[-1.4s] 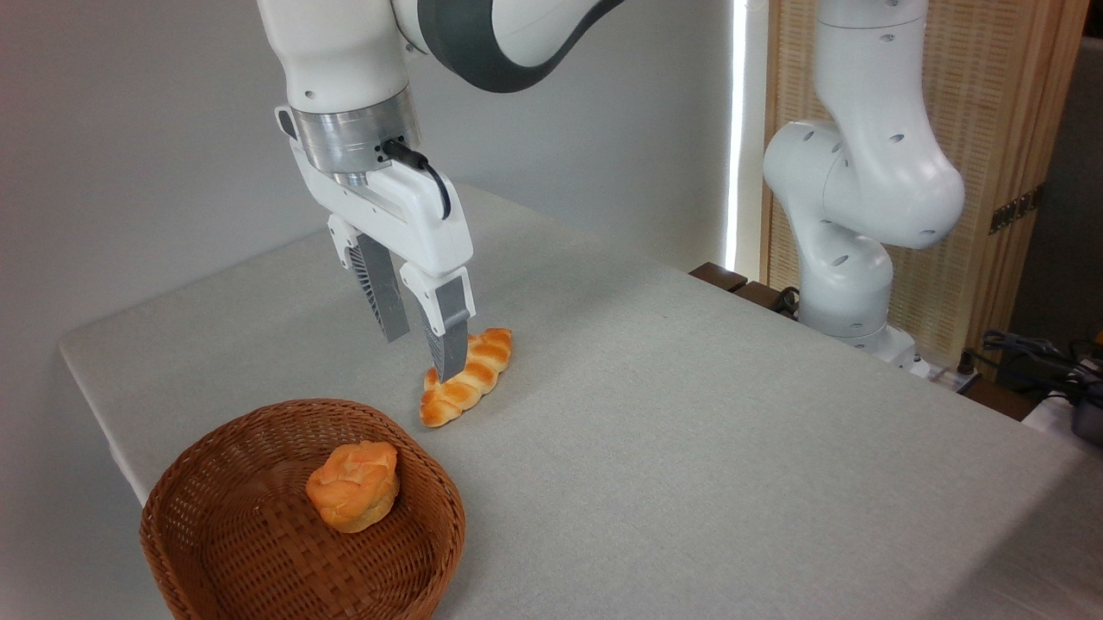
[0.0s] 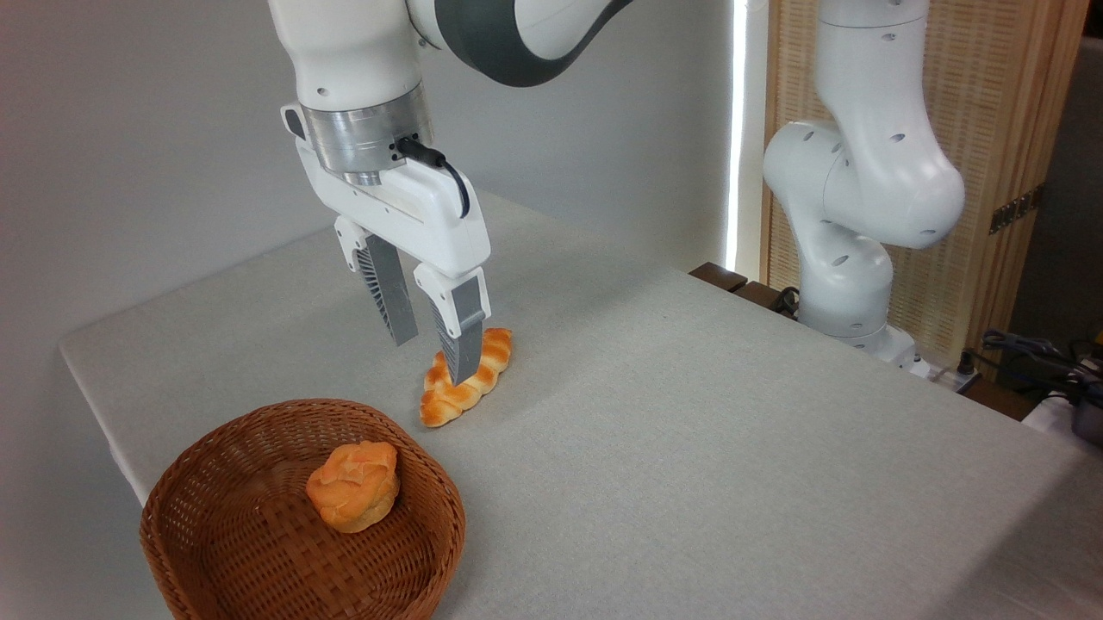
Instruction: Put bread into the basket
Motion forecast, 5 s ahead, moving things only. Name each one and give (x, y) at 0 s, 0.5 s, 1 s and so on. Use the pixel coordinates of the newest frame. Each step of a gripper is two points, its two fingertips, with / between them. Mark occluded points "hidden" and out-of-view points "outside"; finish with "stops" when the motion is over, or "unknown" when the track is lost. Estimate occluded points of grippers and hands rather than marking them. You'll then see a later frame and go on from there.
robot gripper: (405, 341)/(462, 381) (405, 341)/(462, 381) (406, 342)/(463, 381) (407, 343)/(465, 382) (414, 340)/(470, 380) (420, 341)/(477, 375) (417, 349)/(477, 371) (426, 360)/(486, 379) (433, 369)/(489, 386) stops

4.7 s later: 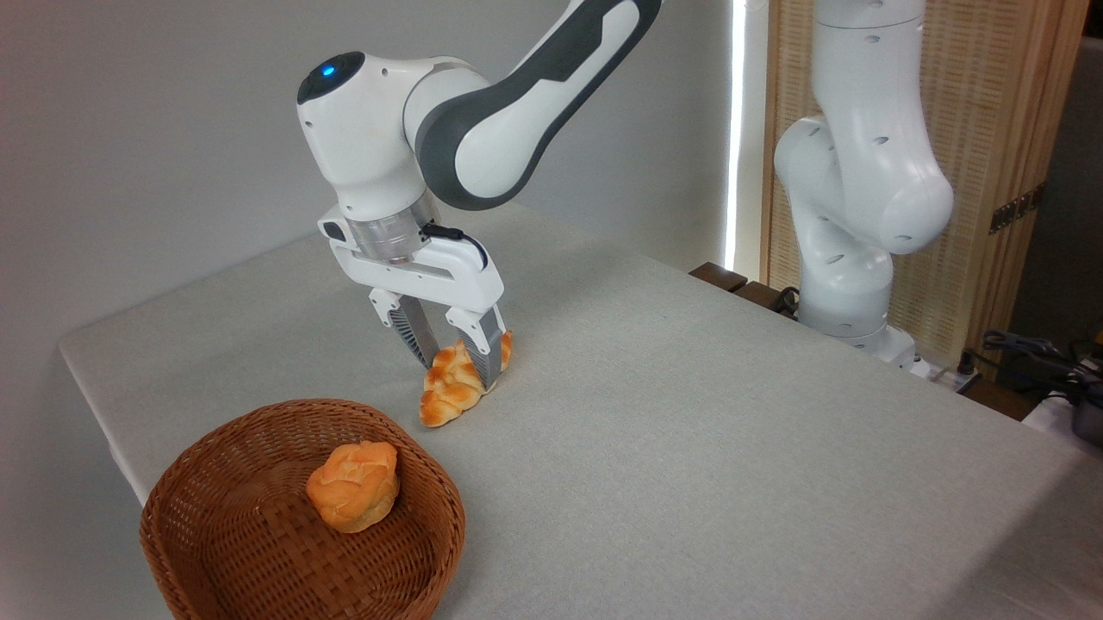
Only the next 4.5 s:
long braided bread: (465, 377) (465, 376) (441, 356) (388, 355) (327, 376) (267, 396) (259, 419) (228, 505) stops
robot gripper: (433, 370)/(488, 387) (438, 370)/(483, 384) (417, 348)/(457, 362) (363, 342)/(410, 363) (298, 358)/(355, 389) (233, 374)/(300, 415) (231, 378)/(302, 420) (236, 383)/(321, 426) (299, 366)/(373, 402) (391, 336)/(445, 372)

